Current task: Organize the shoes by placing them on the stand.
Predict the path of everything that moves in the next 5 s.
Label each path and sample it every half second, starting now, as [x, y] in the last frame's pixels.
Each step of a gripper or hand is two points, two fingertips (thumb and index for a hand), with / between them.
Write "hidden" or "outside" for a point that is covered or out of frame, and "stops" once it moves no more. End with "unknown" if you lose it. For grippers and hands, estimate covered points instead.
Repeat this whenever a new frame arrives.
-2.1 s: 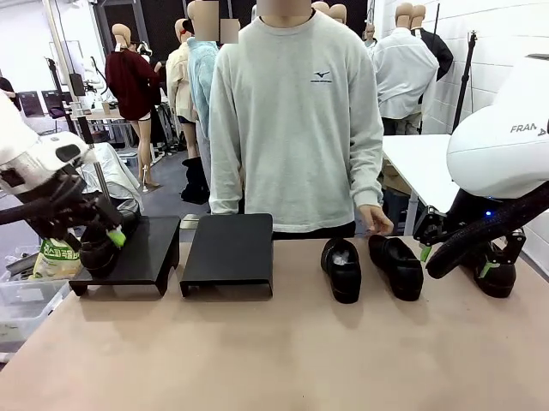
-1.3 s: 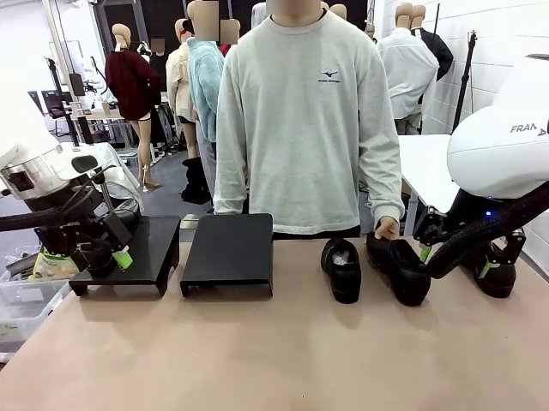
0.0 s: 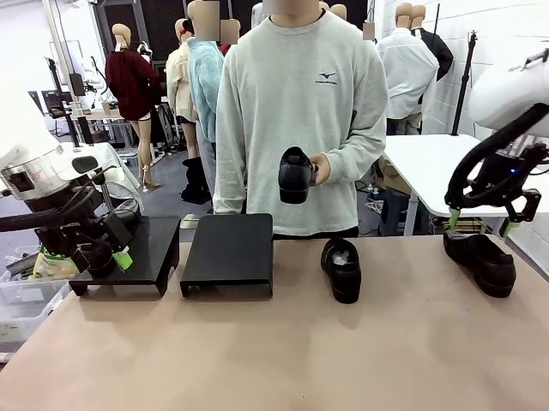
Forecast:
black loafer: [296, 176] [293, 174] [290, 172] [293, 172] [298, 173] [300, 173] [304, 173] [313, 178] [320, 181] [317, 181] [306, 174]
black dress shoe with strap: [481, 262] [481, 262] [481, 262] [481, 262] [481, 262] [481, 262] [481, 262] [481, 262] [481, 262] [481, 262] [477, 252]
red-brown shoe brush: hidden hidden hidden hidden hidden hidden [298, 139] [305, 143] [310, 146] stops
hand on the left: outside outside outside outside [229, 218]/[219, 229] [256, 184]/[260, 187] [293, 140]/[316, 131] [301, 145]/[322, 139] [307, 148]/[326, 145] stops
hand on the right: [309, 158]/[309, 183] [305, 157]/[305, 182] [302, 155]/[302, 180] [306, 156]/[305, 182] [312, 157]/[310, 185] [316, 156]/[312, 181] [319, 155]/[313, 176] [325, 156]/[308, 179] stops
robot's right gripper: [500, 236]/[453, 225] [500, 232]/[454, 222] [504, 239]/[462, 242] [499, 248]/[463, 248] [493, 250]/[458, 252] [484, 248]/[449, 250] [481, 258]/[446, 259] [484, 261]/[449, 261] [487, 263]/[452, 263] [483, 267]/[464, 268] [475, 269]/[473, 269]

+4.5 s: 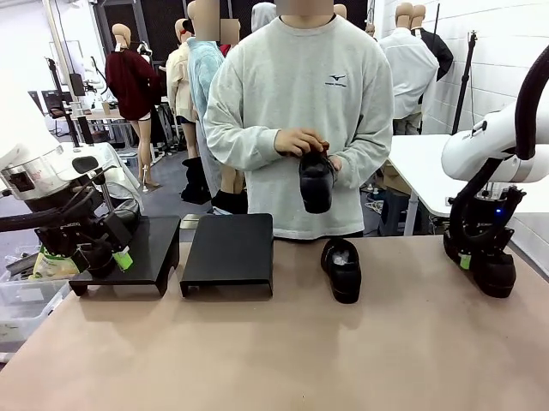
black loafer: [317, 181] [306, 174] [295, 167] [293, 156] [291, 154] [290, 156] hidden hidden [313, 157] [309, 155] [306, 154]
black dress shoe with strap: [481, 262] [477, 252] [472, 242] [485, 252] [491, 259] [451, 268] [385, 290] [341, 310] [318, 326] [310, 339] [309, 342]
red-brown shoe brush: [308, 147] [310, 145] [311, 142] [309, 133] [284, 137] [255, 145] [260, 135] [289, 129] [307, 132] [291, 135] [281, 137]
hand on the left: [305, 148]/[323, 149] [306, 144]/[324, 147] [307, 140]/[324, 146] [305, 131]/[322, 136] [277, 134]/[296, 136] [247, 142]/[266, 140] [255, 133]/[265, 140] [284, 129]/[298, 132] [300, 132]/[320, 123] [288, 124]/[291, 133] [280, 125]/[287, 127]
hand on the right: [329, 158]/[309, 178] [326, 157]/[308, 177] [324, 155]/[307, 176] [322, 151]/[301, 172] [321, 148]/[297, 171] [321, 150]/[297, 173] outside outside outside [329, 155]/[311, 173] outside
robot's right gripper: [483, 267]/[464, 268] [475, 269]/[473, 269] [471, 255]/[469, 255] [458, 248]/[456, 248] [480, 263]/[478, 263] [457, 270]/[454, 270] [367, 304]/[364, 304] [320, 320]/[318, 320] [302, 335]/[300, 335] [295, 348]/[291, 348] [302, 343]/[277, 343]

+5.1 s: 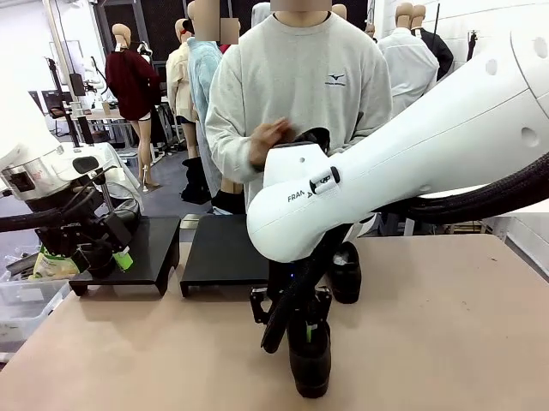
black loafer: [305, 153] [299, 146] hidden hidden [294, 137] [292, 135] [290, 140] [290, 132] [291, 137] stops
red-brown shoe brush: [280, 138] [285, 97] [283, 75] [277, 68] [266, 132] [249, 110] [279, 155] [283, 167] [291, 169] [289, 167] [281, 170]
hand on the left: [279, 125]/[287, 125] [286, 86]/[289, 94] [284, 65]/[286, 75] [277, 57]/[281, 69] [268, 121]/[269, 136] [243, 106]/[249, 117] [270, 154]/[281, 164] [284, 164]/[296, 174] [289, 168]/[302, 178] [285, 167]/[301, 175] [275, 167]/[290, 176]
hand on the right: outside [325, 143]/[303, 164] outside outside [317, 140]/[296, 159] [315, 140]/[293, 157] [312, 140]/[293, 161] [314, 139]/[293, 155] [313, 140]/[294, 159] stops
robot's left gripper: [126, 266]/[87, 268] [126, 266]/[87, 268] [126, 266]/[87, 268] [126, 266]/[87, 268] [168, 280]/[123, 285] [226, 289]/[176, 307] [241, 293]/[191, 313] [302, 306]/[258, 331] [305, 324]/[259, 338] [310, 338]/[262, 342] [309, 341]/[269, 344]
robot's right gripper: [304, 341]/[274, 341] [314, 333]/[267, 332] [316, 333]/[268, 333] [330, 285]/[279, 295] [444, 277]/[393, 283] [493, 287]/[441, 281] stops

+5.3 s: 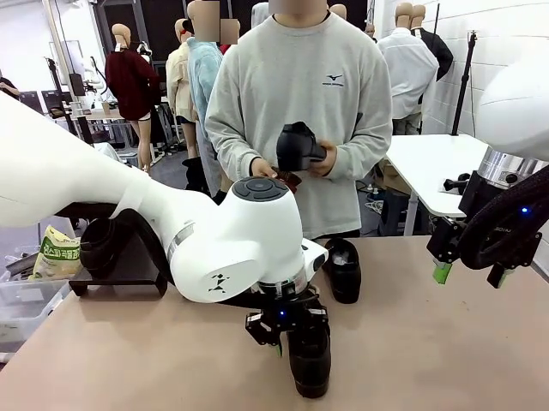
black loafer: [298, 147] [317, 155] [316, 155] [324, 158] [349, 194] [374, 230] [381, 261] [385, 265] stops
black dress shoe with strap: [309, 342] [312, 342] [302, 335] [250, 292] [222, 275] [194, 258] [159, 229] [153, 227] [147, 227] [145, 229] [149, 233]
red-brown shoe brush: [284, 180] [282, 179] hidden [284, 188] [288, 189] [292, 189] [293, 189] [296, 189] [290, 188] [280, 186] hidden
hand on the left: [275, 174]/[284, 186] [276, 176]/[282, 187] [268, 178]/[274, 191] [280, 184]/[286, 198] [285, 183]/[290, 197] [290, 182]/[293, 195] [292, 181]/[295, 194] [295, 181]/[298, 194] [288, 180]/[292, 194] [260, 191]/[261, 204] outside
hand on the right: [318, 143]/[304, 168] [332, 145]/[326, 173] [332, 146]/[300, 166] [340, 150]/[306, 168] [350, 177]/[339, 191] [361, 204]/[372, 214] [368, 233]/[383, 240] [372, 238]/[391, 242] [367, 234]/[384, 239] [361, 230]/[370, 237] [350, 236]/[357, 244]
robot's left gripper: [307, 349]/[281, 351] [299, 351]/[294, 351] [296, 352]/[295, 352] [236, 301]/[234, 302] [168, 261]/[167, 261] [173, 271]/[171, 271] [141, 243]/[139, 243] [136, 236]/[135, 236] [123, 234]/[122, 234] [124, 236]/[123, 236] [127, 242]/[126, 242]

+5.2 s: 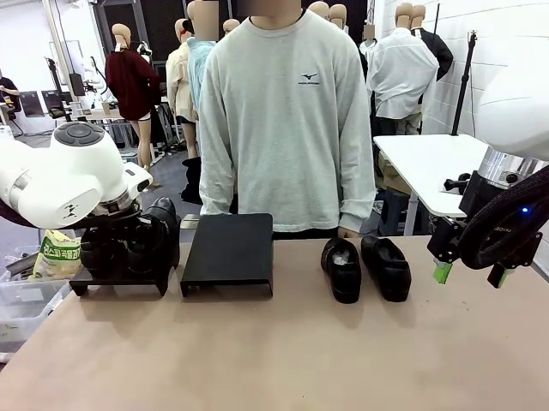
robot's left gripper: [131, 244]/[130, 244] [131, 244]/[127, 244] [136, 234]/[114, 236] [136, 213]/[97, 215] [136, 216]/[97, 218] [136, 215]/[97, 217] [149, 210]/[109, 214] [183, 256]/[140, 261] [159, 277]/[115, 277] [161, 282]/[117, 280] [161, 282]/[117, 280]
robot's right gripper: [492, 285]/[440, 280] [492, 285]/[440, 280] [492, 285]/[440, 280] [492, 285]/[440, 280] [492, 285]/[440, 280] [492, 285]/[440, 280] [492, 285]/[440, 280] [492, 285]/[440, 280] [491, 285]/[439, 280] [394, 250]/[352, 256] [353, 234]/[319, 236]

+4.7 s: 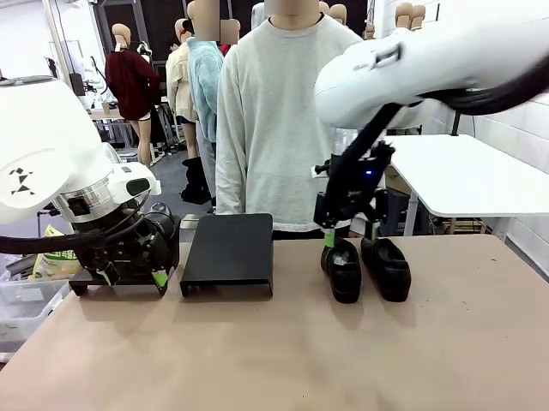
robot's right gripper: [367, 240]/[329, 245] [346, 232]/[313, 233] [337, 240]/[303, 240] [342, 245]/[307, 247] [349, 254]/[313, 256] [348, 254]/[312, 256] [346, 260]/[310, 260] [345, 266]/[312, 266] [336, 268]/[322, 268] [330, 269]/[328, 269] [321, 276]/[320, 276]

